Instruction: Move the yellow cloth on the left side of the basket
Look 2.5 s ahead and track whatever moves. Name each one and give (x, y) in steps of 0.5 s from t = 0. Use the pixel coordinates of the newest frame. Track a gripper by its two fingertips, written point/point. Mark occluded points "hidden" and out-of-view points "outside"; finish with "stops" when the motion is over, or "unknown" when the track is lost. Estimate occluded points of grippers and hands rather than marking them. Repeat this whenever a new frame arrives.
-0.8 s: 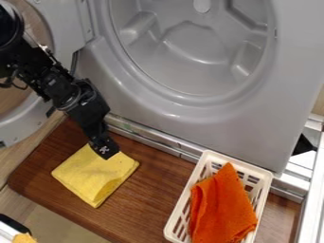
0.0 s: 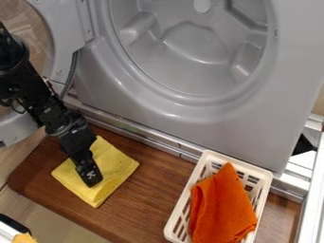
yellow cloth: (95, 171) (112, 176) (129, 181) (149, 188) (165, 195) (158, 198)
black robot gripper: (94, 184)/(86, 174) (111, 191)/(104, 181) (129, 199)/(121, 189) (149, 208)/(141, 198) (164, 219)/(156, 207) (156, 217)/(148, 206)

